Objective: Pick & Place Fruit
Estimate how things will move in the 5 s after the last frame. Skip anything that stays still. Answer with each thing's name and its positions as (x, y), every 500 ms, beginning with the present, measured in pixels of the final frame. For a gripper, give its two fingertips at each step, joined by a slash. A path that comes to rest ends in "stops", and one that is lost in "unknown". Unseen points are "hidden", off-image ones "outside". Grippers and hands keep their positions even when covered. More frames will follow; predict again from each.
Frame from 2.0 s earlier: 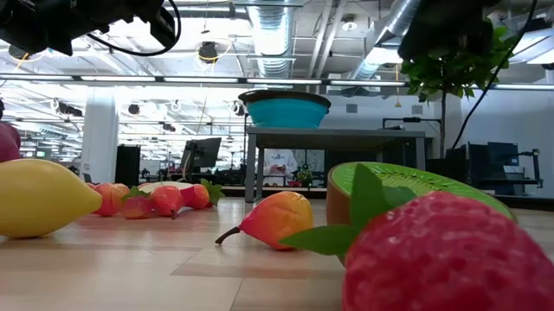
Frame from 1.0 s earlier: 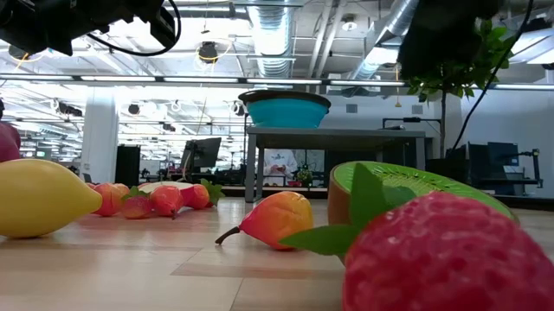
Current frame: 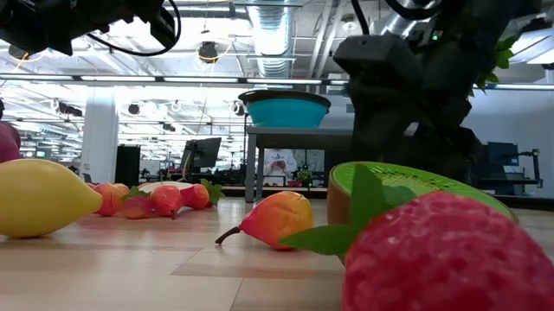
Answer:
robot's right gripper: (352, 181)/(390, 201) (351, 190)/(387, 209) (356, 210)/(393, 226) (365, 213)/(389, 223) (360, 211)/(391, 224) (369, 214)/(389, 222) (373, 201)/(381, 204) (364, 193)/(367, 199) (375, 196)/(369, 201) (380, 216)/(375, 217) (373, 213)/(369, 215)

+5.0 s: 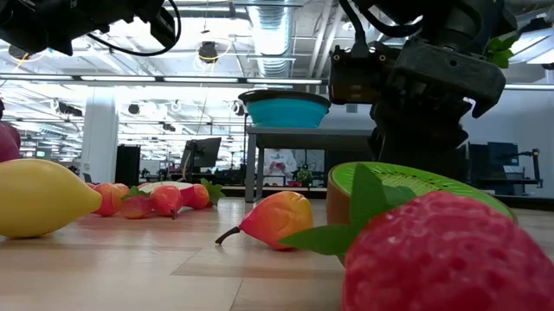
yellow toy fruit piece: hidden hidden hidden (327, 112) (303, 65) (304, 66) (304, 67) hidden hidden hidden hidden
robot's right gripper: (373, 213)/(369, 215) (372, 212)/(370, 215) (359, 198)/(359, 204) (294, 103)/(304, 119) (283, 67)/(300, 75) (281, 54)/(298, 59) (294, 69)/(310, 71) (289, 91)/(305, 93) (285, 83)/(311, 88) (293, 58)/(306, 60) (305, 74)/(306, 74)

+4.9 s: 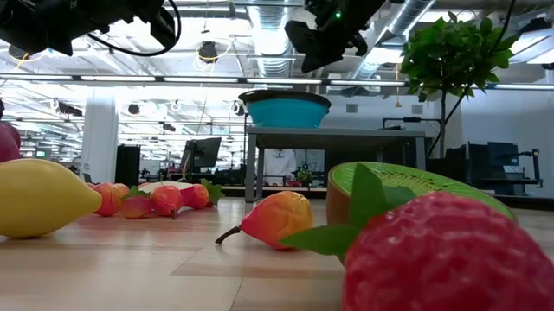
blue bowl with black rim: (285, 109) (285, 109) (285, 109) (285, 109) (285, 109) (285, 109) (285, 109) (285, 109) (285, 109) (293, 108) (299, 107)
grey shelf stand: (336, 164) (336, 164) (336, 164) (336, 164) (336, 164) (336, 164) (336, 164) (336, 164) (336, 164) (346, 164) (354, 164)
robot's left gripper: outside outside outside (205, 11)/(204, 8) (209, 28)/(209, 26) (210, 81)/(210, 81) (231, 108)/(231, 108) (241, 113)/(241, 113) (259, 126)/(259, 126) (271, 126)/(271, 126) (269, 112)/(269, 112)
robot's right gripper: (303, 70)/(304, 70) (302, 80)/(306, 78) (305, 89)/(308, 88) (310, 85)/(310, 85) (331, 72)/(331, 72) (382, 36)/(382, 36) outside outside outside stops

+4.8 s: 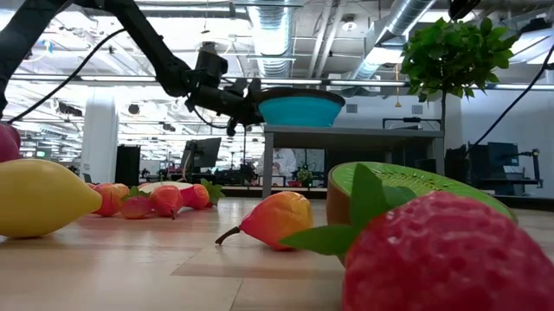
robot's left gripper: (272, 119)/(272, 119) (258, 118)/(258, 118) (265, 117)/(265, 117) (275, 109)/(275, 109) (263, 101)/(263, 100) (258, 106)/(258, 106) (257, 107)/(258, 107) (261, 115)/(261, 115) (250, 102)/(250, 102) (259, 103)/(259, 103) (274, 90)/(274, 90)
robot's right gripper: outside outside outside outside (395, 48)/(395, 48) (362, 78)/(362, 78) (343, 99)/(343, 99) (341, 99)/(341, 99) (342, 101)/(342, 101) (347, 69)/(347, 69) (359, 51)/(359, 51)

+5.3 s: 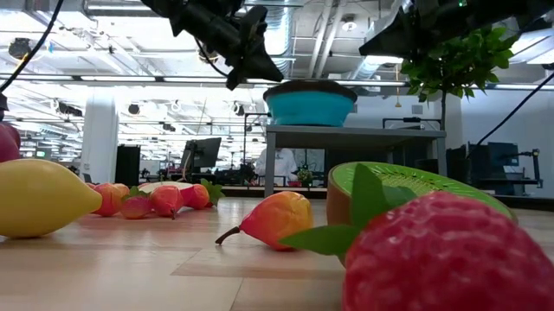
robot's left gripper: (282, 80)/(282, 80) (283, 76)/(283, 76) (286, 98)/(286, 97) (305, 77)/(305, 77) (316, 64)/(316, 64) (287, 86)/(287, 86) (270, 124)/(270, 124) (271, 138)/(271, 138) (275, 133)/(275, 133) (263, 99)/(263, 99) (229, 61)/(229, 61)
robot's right gripper: (360, 53)/(360, 53) (362, 57)/(362, 57) (363, 60)/(363, 60) (364, 61)/(364, 61) (388, 61)/(388, 61) (425, 92)/(425, 92) (423, 95)/(423, 95) (422, 95)/(422, 95) (424, 95)/(424, 95) (447, 84)/(447, 84) (447, 77)/(447, 77)

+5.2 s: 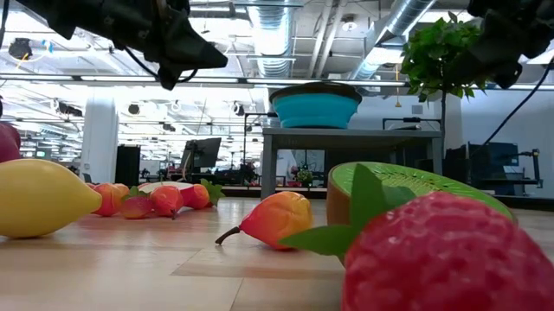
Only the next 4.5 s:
robot's left gripper: (227, 64)/(228, 64) (229, 66)/(229, 66) (229, 66)/(229, 66) (233, 35)/(233, 35) (214, 70)/(214, 69) (219, 82)/(218, 69) (207, 144)/(197, 138) (190, 181)/(175, 179) (176, 190)/(157, 191) (170, 199)/(152, 201)
robot's right gripper: (447, 79)/(447, 79) (437, 71)/(437, 71) (439, 65)/(439, 65) stops

